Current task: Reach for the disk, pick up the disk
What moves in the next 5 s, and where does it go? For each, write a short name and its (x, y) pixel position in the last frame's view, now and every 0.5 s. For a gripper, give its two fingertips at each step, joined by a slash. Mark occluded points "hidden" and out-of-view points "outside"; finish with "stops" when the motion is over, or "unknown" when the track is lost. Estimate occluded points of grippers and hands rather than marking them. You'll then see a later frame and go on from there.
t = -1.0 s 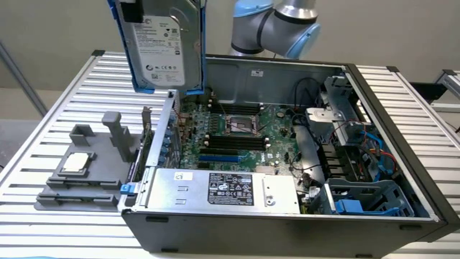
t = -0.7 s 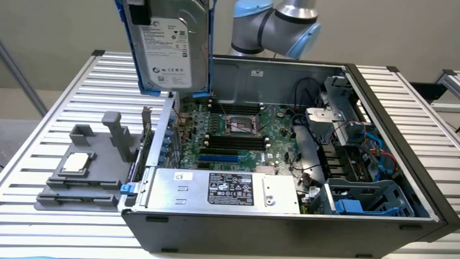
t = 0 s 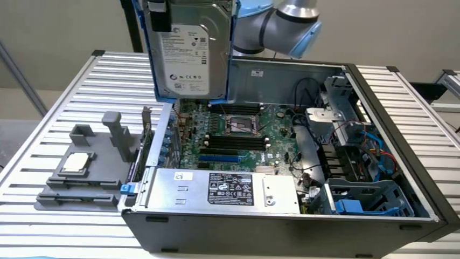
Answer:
hard drive in blue caddy: (188, 47) (200, 53) (213, 59) (228, 66) (245, 73) (264, 80) (285, 87) (305, 93) (325, 100) (346, 106) (364, 115)
gripper: (198, 10)/(203, 22) (214, 17)/(219, 29) (229, 24)/(234, 37) (245, 31)/(251, 45) (263, 38)/(270, 51) (282, 44)/(290, 57) (301, 48)/(310, 62) (320, 54)/(329, 67) (339, 59)/(348, 73) (356, 66)/(366, 80) (371, 74)/(382, 88)

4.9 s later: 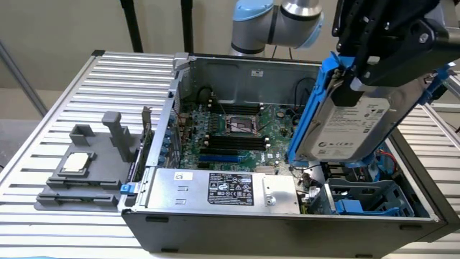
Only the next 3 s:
hard drive in blue caddy: (361, 113) (376, 122) (391, 132) (405, 141) (418, 148) stops
gripper: (368, 72)/(379, 86) (384, 80)/(395, 94) (398, 86)/(410, 101) (409, 92)/(421, 106) (414, 95)/(426, 109) stops

